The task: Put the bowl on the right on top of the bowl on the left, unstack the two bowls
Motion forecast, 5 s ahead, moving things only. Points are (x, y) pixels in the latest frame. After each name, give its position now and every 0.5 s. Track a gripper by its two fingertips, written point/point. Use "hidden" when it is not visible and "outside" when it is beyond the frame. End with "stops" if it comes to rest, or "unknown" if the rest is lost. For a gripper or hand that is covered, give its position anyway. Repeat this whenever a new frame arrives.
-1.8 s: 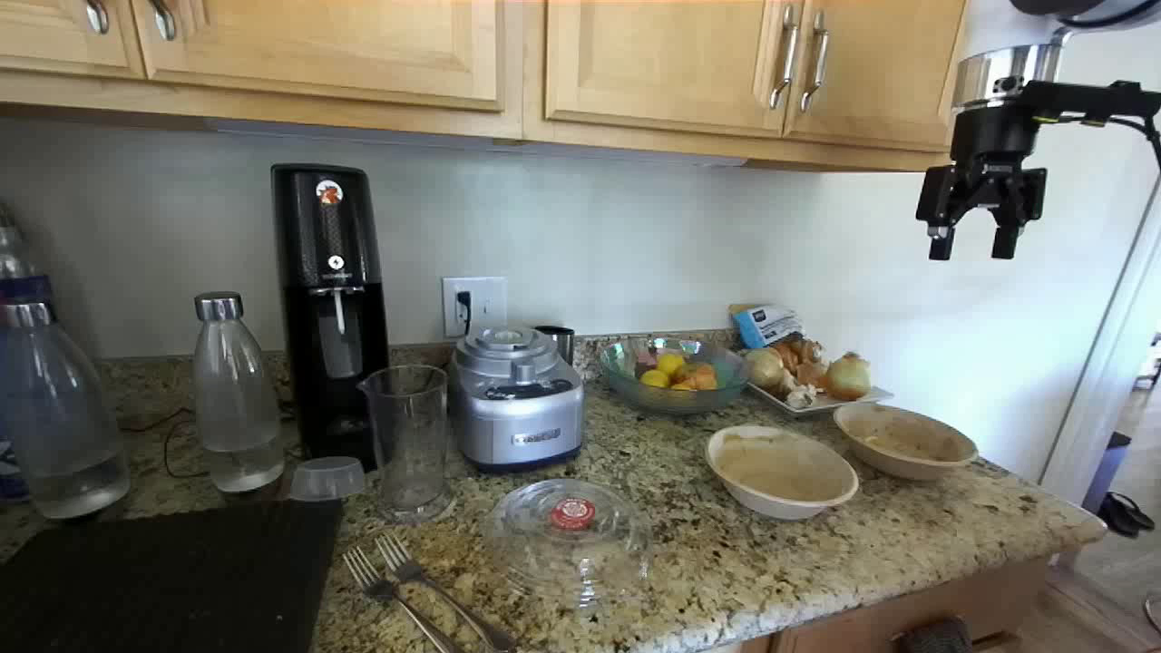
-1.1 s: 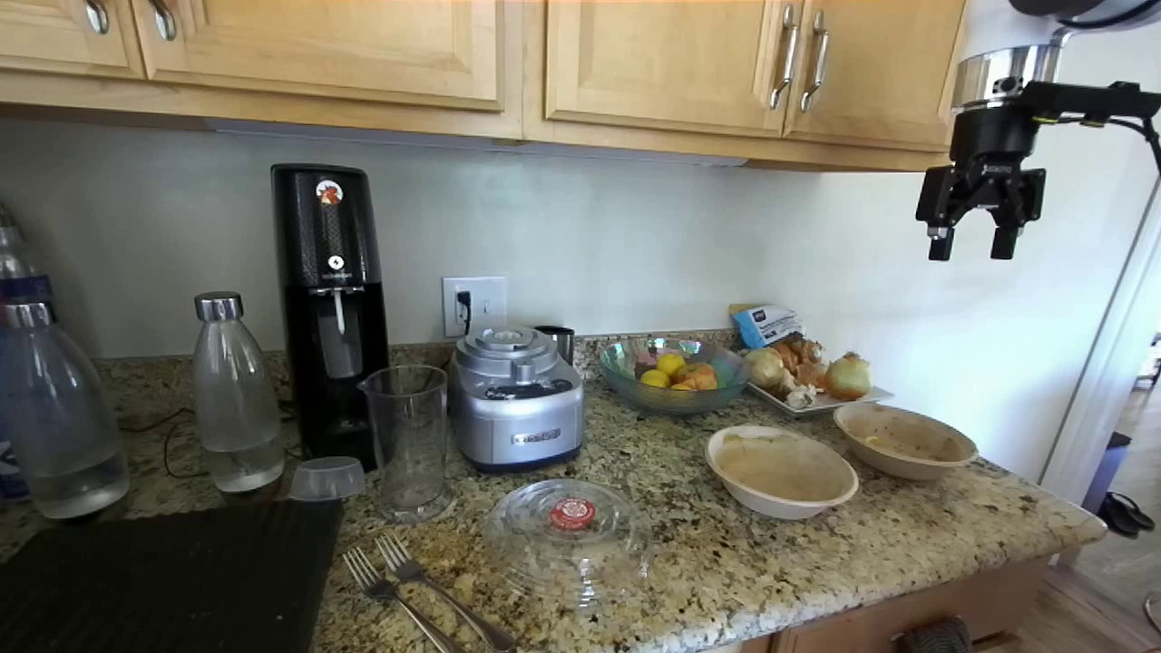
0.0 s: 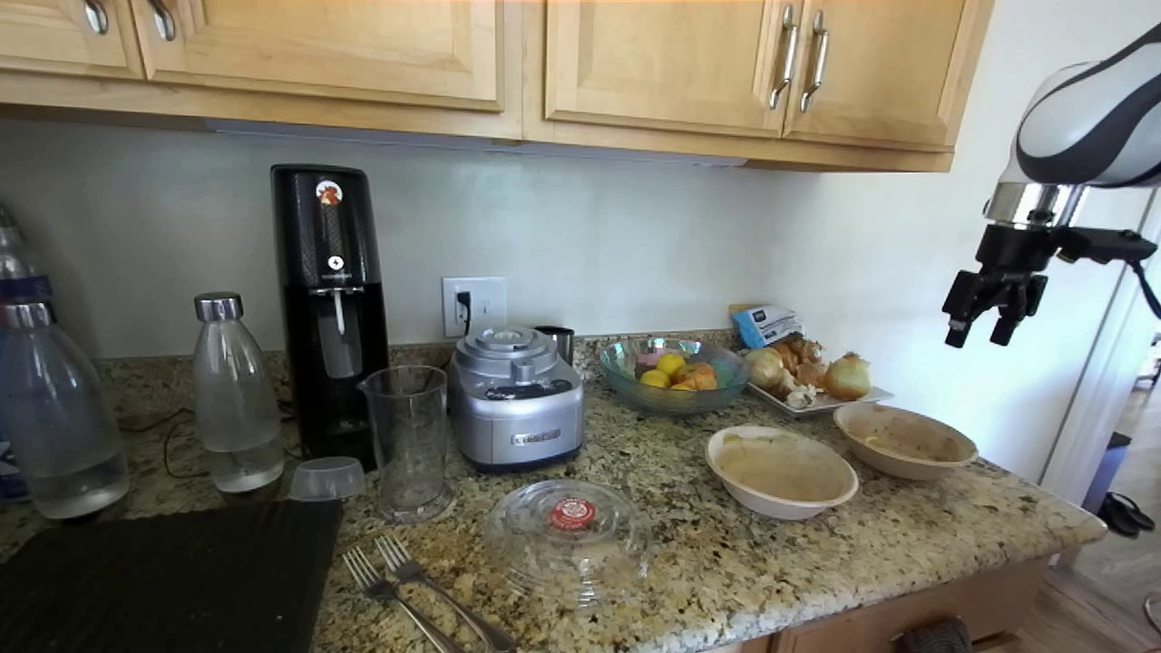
gripper: (995, 342)/(955, 345) (987, 358)/(947, 363) (983, 360)/(945, 363) (966, 379)/(938, 381) (954, 398)/(936, 402) (949, 407)/(933, 412) (942, 406)/(926, 412) (938, 413)/(925, 418) (930, 422)/(924, 424) (929, 423)/(928, 423) (937, 418)/(936, 417)

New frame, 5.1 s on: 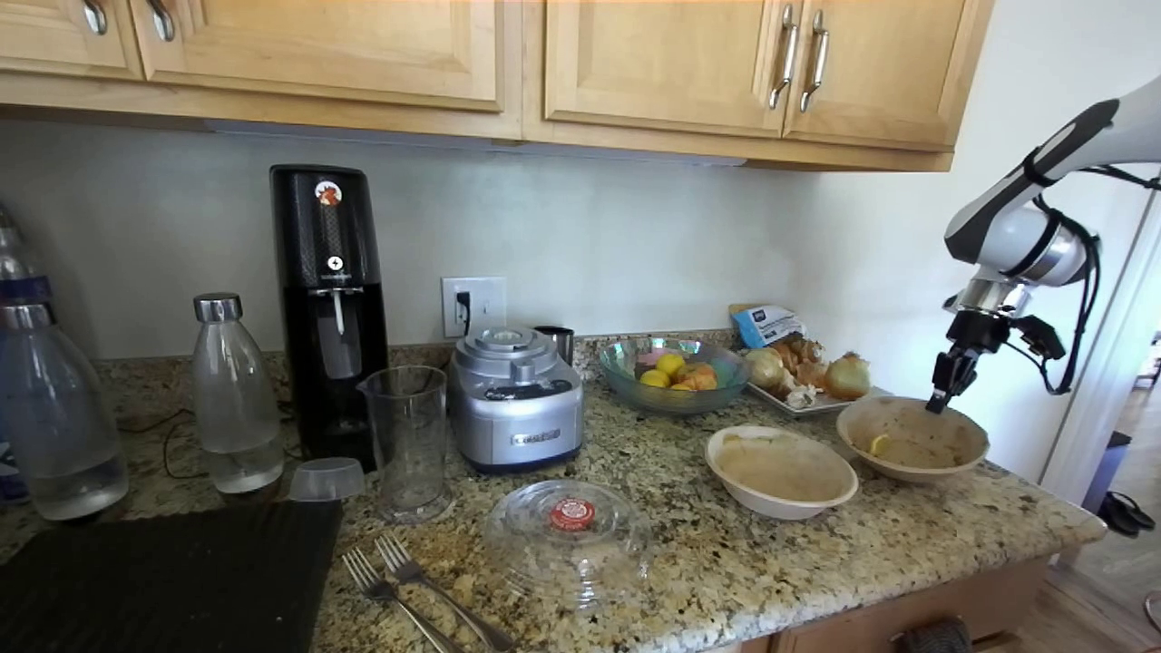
beige paper bowl with lemon slice: (912, 439) (902, 417) (888, 417) (874, 420) (847, 426) (806, 431) (783, 446) (776, 459) (777, 463) stops
gripper: (935, 413)/(934, 413) (926, 393)/(925, 392) (924, 373)/(923, 371) (905, 384)/(904, 382) (874, 406)/(874, 405) (833, 404)/(833, 403) (812, 420)/(811, 419) (806, 433)/(805, 432) (807, 427)/(802, 422) (820, 407)/(809, 397) (851, 388)/(834, 385)

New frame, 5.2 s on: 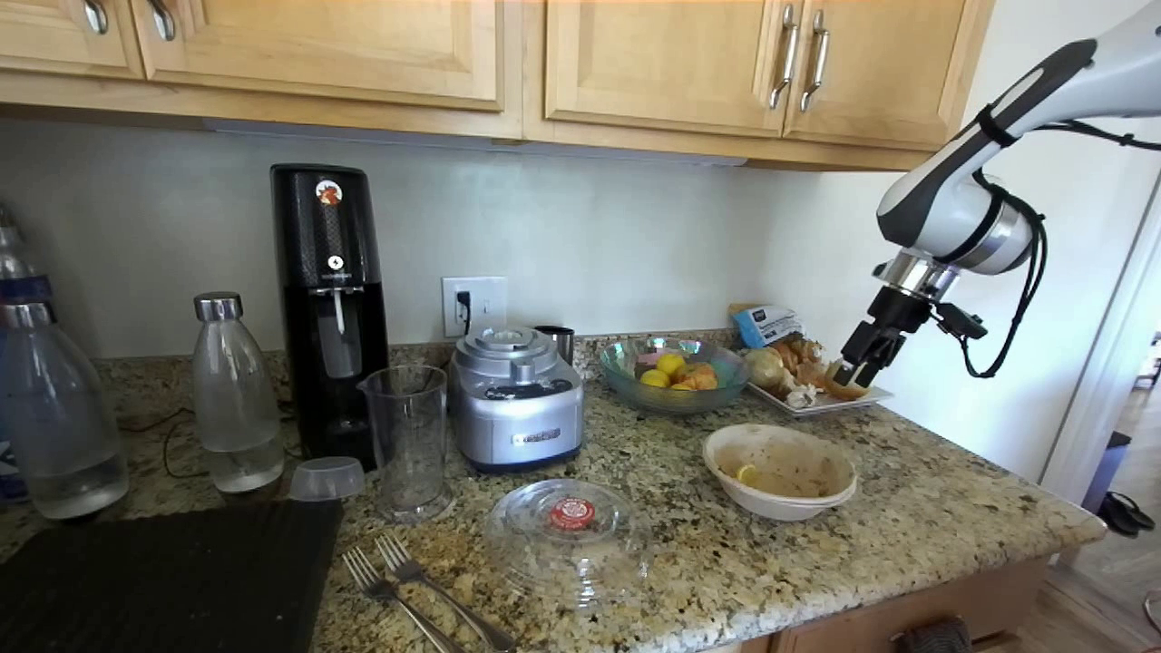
gripper: (860, 385)/(841, 384) (861, 385)/(841, 385) (860, 370)/(837, 367) (885, 371)/(853, 362) (891, 380)/(859, 371) (889, 377)/(851, 368) (899, 401)/(845, 388) (885, 421)/(825, 401) (888, 454)/(823, 432) (873, 469)/(814, 444) (861, 476)/(807, 451)

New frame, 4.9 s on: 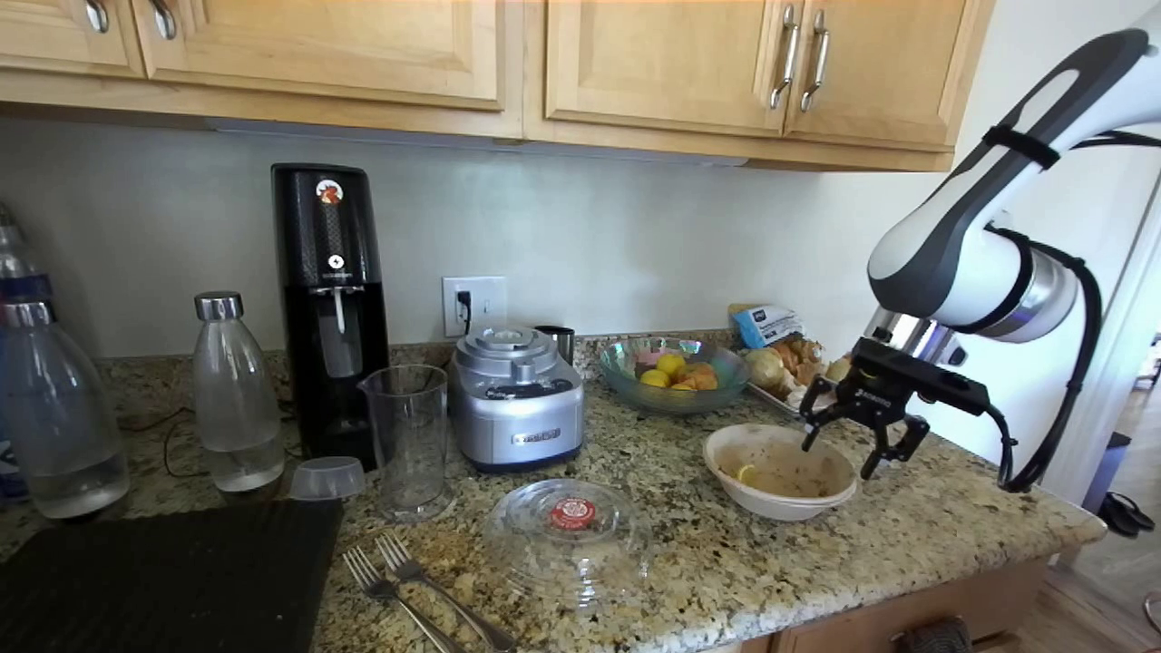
beige paper bowl with lemon slice: (778, 470) (774, 468) (761, 462) (763, 460) (750, 442) (757, 427) (776, 416) (804, 403) (829, 379) (836, 381) (843, 383)
empty beige paper bowl: (782, 472) (775, 471) (762, 468) stops
gripper: (860, 475)/(807, 450) (850, 477)/(808, 457) (833, 470)/(824, 465) (835, 465)/(830, 463) (817, 423)/(814, 421) (823, 405)/(820, 402) (843, 391)/(841, 389) (870, 380)/(867, 378) (898, 358)/(895, 356) (907, 361)/(905, 359) (912, 364)/(910, 363)

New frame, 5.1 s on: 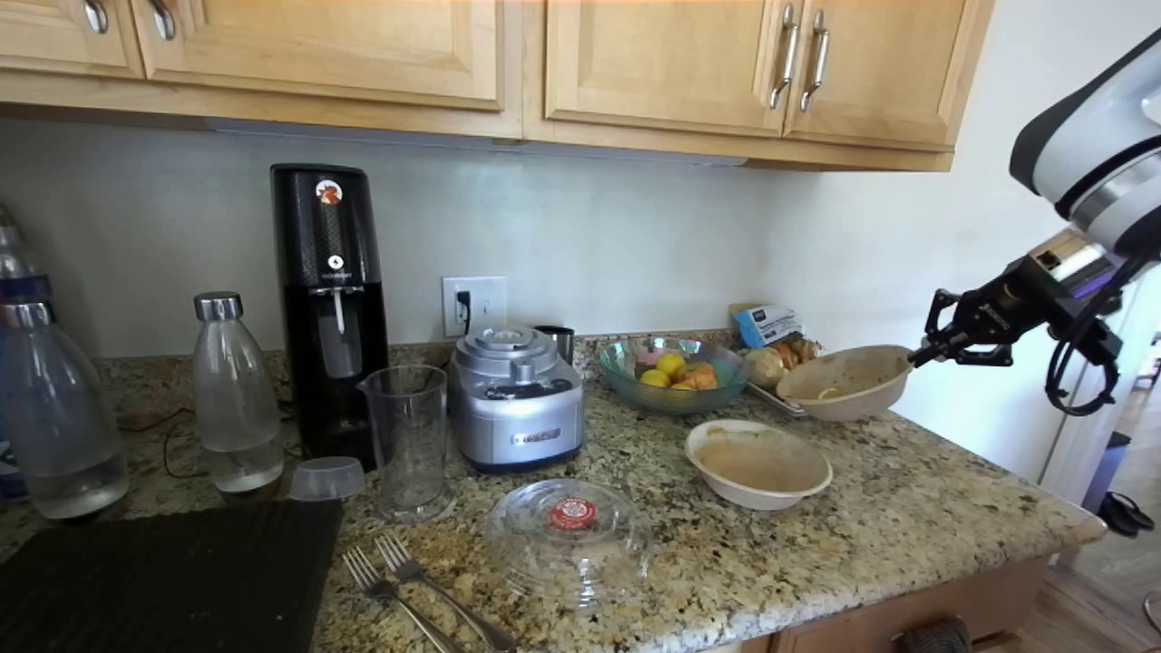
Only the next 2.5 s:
beige paper bowl with lemon slice: (844, 383) (876, 413) (902, 439) (893, 441) (883, 443) (878, 444)
gripper: (915, 365)/(913, 363) (960, 381)/(958, 379) (974, 429)/(971, 427) (951, 448)/(950, 447) (953, 453)/(932, 437) (970, 449)/(925, 420)

